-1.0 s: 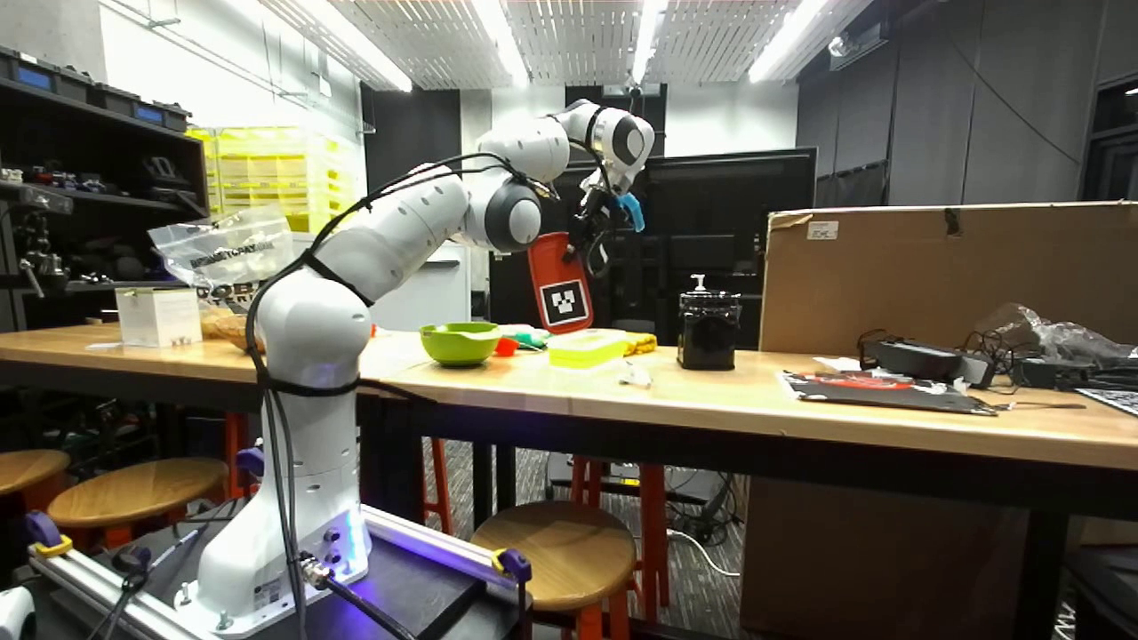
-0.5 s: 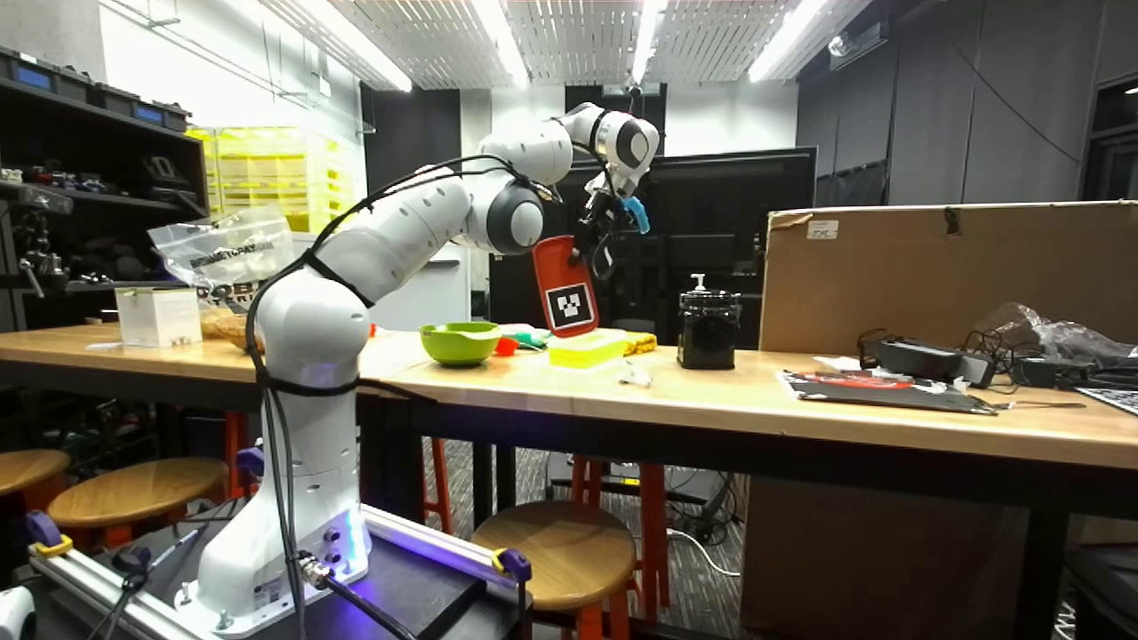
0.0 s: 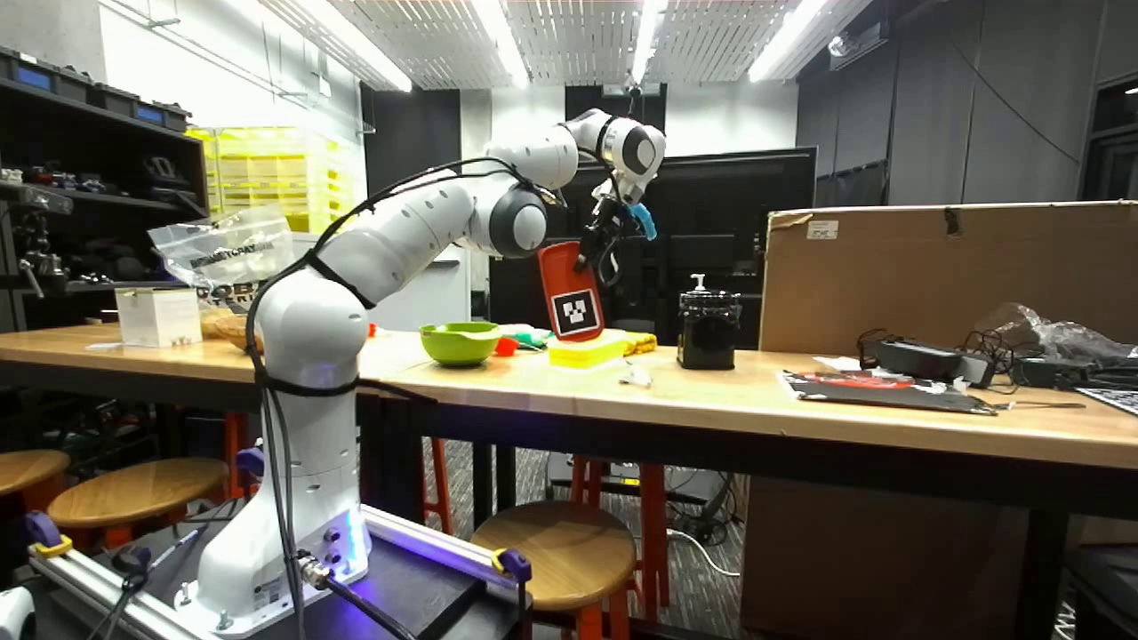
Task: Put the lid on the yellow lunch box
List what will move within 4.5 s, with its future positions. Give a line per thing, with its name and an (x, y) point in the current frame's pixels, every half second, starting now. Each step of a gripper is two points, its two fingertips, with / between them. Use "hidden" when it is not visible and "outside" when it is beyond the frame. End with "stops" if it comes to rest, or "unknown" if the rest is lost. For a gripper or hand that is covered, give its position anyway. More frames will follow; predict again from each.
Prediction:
red lid with marker tag: (571, 292) (574, 295) (573, 297) (571, 300) (565, 322) (557, 335) (548, 340) stops
gripper: (578, 272)/(577, 271) (582, 278)/(580, 276) (580, 280)/(579, 279) (581, 281)/(575, 273) (589, 279)/(577, 265) (595, 276)/(582, 265) (599, 272)/(585, 261) (608, 266)/(593, 256) (614, 259)/(600, 252) (620, 253)/(607, 250)

